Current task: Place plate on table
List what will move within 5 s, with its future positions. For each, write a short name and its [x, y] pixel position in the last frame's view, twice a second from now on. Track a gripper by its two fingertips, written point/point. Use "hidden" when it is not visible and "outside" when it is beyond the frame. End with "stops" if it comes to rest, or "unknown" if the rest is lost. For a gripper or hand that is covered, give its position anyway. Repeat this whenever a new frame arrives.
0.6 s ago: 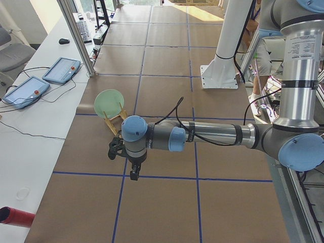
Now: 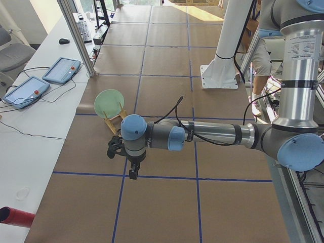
light green plate: [109, 104] hidden hidden hidden hidden [109, 104] [108, 103] [106, 95] [103, 82] [127, 86] [151, 89]
black robot gripper: [133, 179]/[134, 176] [119, 160]/[121, 156] [106, 140]/[107, 137] [101, 127]/[103, 125] [99, 116]/[101, 114] [97, 105]/[99, 103] [96, 102]/[98, 99] [92, 91]/[95, 89] [88, 76]/[90, 73] [115, 80]/[117, 77] [142, 83]/[143, 81]

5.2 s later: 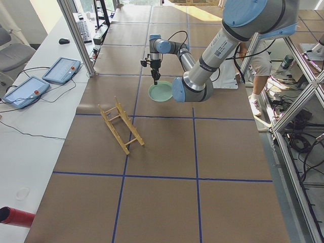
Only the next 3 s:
black robot gripper: [155, 85]/[156, 83] [154, 82]/[154, 80] [151, 92]/[152, 90] [146, 126]/[147, 124] [141, 161]/[142, 158] [139, 187]/[140, 184] [142, 194]/[143, 190]

